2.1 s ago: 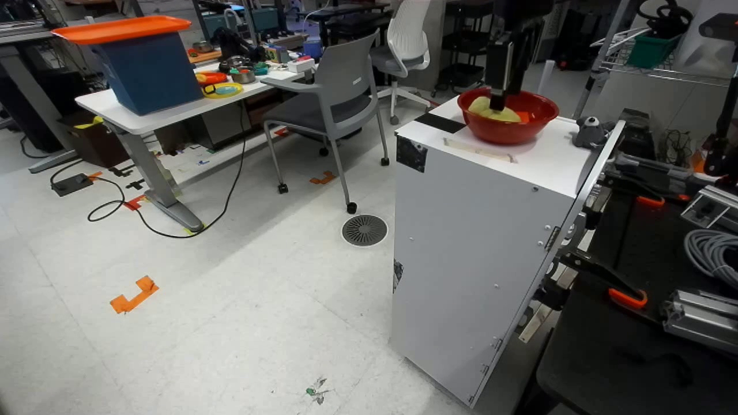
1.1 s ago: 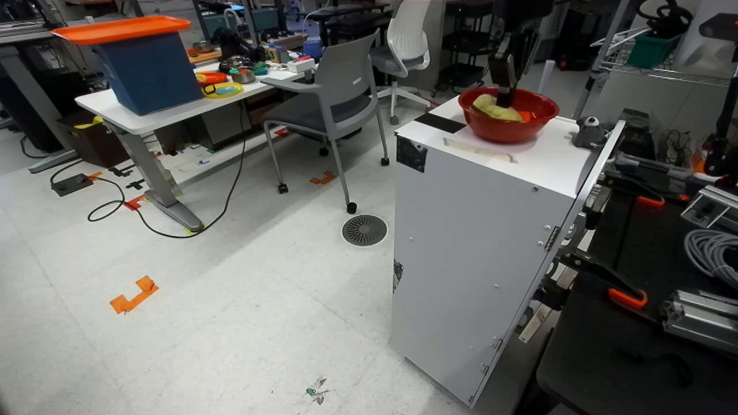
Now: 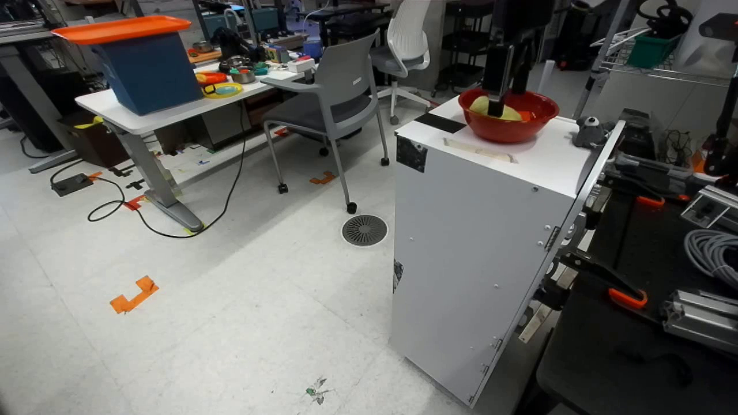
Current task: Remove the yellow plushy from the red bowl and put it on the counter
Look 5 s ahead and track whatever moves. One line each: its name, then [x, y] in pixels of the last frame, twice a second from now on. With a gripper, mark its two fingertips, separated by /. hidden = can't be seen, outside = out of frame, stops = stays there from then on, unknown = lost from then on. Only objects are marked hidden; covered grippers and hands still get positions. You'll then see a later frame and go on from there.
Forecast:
yellow striped plushy: [495, 113] [496, 113] [498, 112] [499, 111] [506, 106] [524, 93] [537, 84] [544, 80] [549, 78] [554, 70] [560, 50]
black robot gripper: [494, 116]/[517, 98] [495, 118]/[516, 102] [500, 117]/[510, 107] [502, 115]/[506, 108] [509, 110]/[514, 103] [528, 96]/[533, 89] [541, 87]/[546, 80] [547, 83]/[552, 76] [552, 82]/[557, 74] [557, 74]/[562, 67] [562, 54]/[567, 49]

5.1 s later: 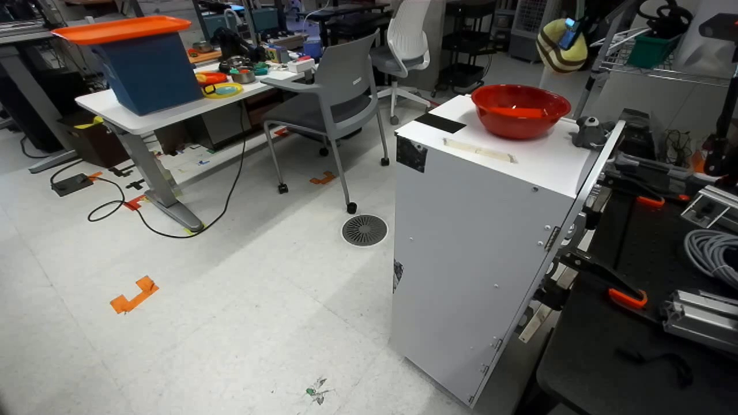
yellow striped plushy: [562, 45] [588, 45] [616, 57] [630, 61] [622, 56] [610, 61] [609, 67] hidden hidden hidden hidden
black robot gripper: [564, 48]/[568, 44] [589, 46]/[594, 42] [617, 58]/[621, 52] [630, 61]/[635, 55] [621, 55]/[627, 49] [608, 60]/[614, 53] [607, 67]/[612, 60] [598, 58]/[626, 56] [585, 46]/[642, 51] [580, 48]/[639, 54] [575, 54]/[632, 60]

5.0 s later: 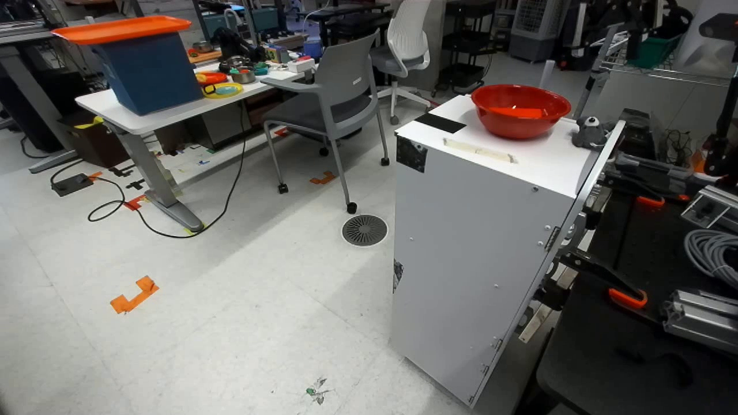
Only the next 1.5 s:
black robot gripper: [575, 54]/[632, 60] [577, 49]/[629, 46] [582, 37]/[633, 36] [588, 22]/[639, 28]

